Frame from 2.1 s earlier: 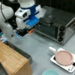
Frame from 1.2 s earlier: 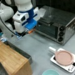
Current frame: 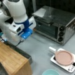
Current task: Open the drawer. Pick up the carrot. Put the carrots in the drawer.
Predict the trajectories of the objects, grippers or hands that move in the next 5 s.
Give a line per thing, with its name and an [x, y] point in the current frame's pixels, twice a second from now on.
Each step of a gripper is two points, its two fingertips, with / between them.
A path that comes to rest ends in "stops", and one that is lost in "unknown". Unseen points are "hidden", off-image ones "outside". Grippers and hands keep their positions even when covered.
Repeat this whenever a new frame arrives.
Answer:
gripper: [23, 41]/[31, 34] [19, 39]/[27, 33] [18, 41]/[26, 35] [17, 45]/[25, 38] [18, 47]/[25, 40] [16, 48]/[24, 41] [16, 48]/[24, 41] [16, 48]/[24, 41] [16, 49]/[24, 42] [17, 49]/[24, 42] [18, 51]/[26, 44]

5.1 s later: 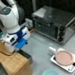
grey fabric drawer: [18, 52] [18, 52] [18, 52] [19, 52] [20, 51] [21, 50] [22, 50] [22, 50] stops
gripper: [19, 51]/[26, 44] [20, 51]/[27, 44] [21, 50]/[28, 43] [21, 49]/[28, 43] [24, 47]/[31, 40] [27, 44]/[33, 38] [27, 44]/[34, 38] [29, 44]/[36, 38] [30, 44]/[37, 38] [29, 43]/[37, 37] [31, 42]/[39, 36]

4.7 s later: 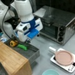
gripper: [30, 42]/[37, 36] [32, 43]/[40, 37] [34, 48]/[43, 41] [36, 53]/[44, 46] [40, 63]/[48, 55] [40, 67]/[49, 58] [40, 70]/[48, 61] [42, 73]/[49, 64] [42, 74]/[50, 66] outside/[51, 69] outside/[54, 72]

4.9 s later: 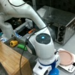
gripper: outside/[54, 72] outside/[54, 72] outside/[54, 73] outside/[54, 74] outside/[54, 74] outside outside outside outside outside outside

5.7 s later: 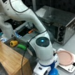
orange toy carrot: hidden hidden hidden [51, 66] [50, 62] [48, 58] [45, 54] [40, 52] [38, 51] [36, 51] [36, 50]
gripper: outside/[51, 74] [49, 74]/[52, 69] [49, 70]/[52, 66] [49, 64]/[52, 60] [49, 61]/[52, 57] [47, 57]/[50, 54] [42, 54]/[46, 50] [38, 51]/[41, 48] [36, 51]/[39, 48] [32, 51]/[34, 47] [32, 51]/[34, 48]

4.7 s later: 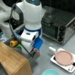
orange toy carrot: [35, 50] [36, 49] [35, 49] [35, 49] [34, 48] [33, 49] [33, 50] [32, 51] [31, 51] [29, 50] [28, 50]
gripper: [32, 51]/[34, 48] [33, 51]/[34, 47] [33, 50]/[33, 47] [33, 52]/[33, 48] [35, 51]/[33, 48] [36, 50]/[33, 47] [36, 52]/[32, 50] [35, 53]/[31, 51] [34, 53]/[31, 51] [33, 52]/[29, 50] [30, 51]/[27, 49]

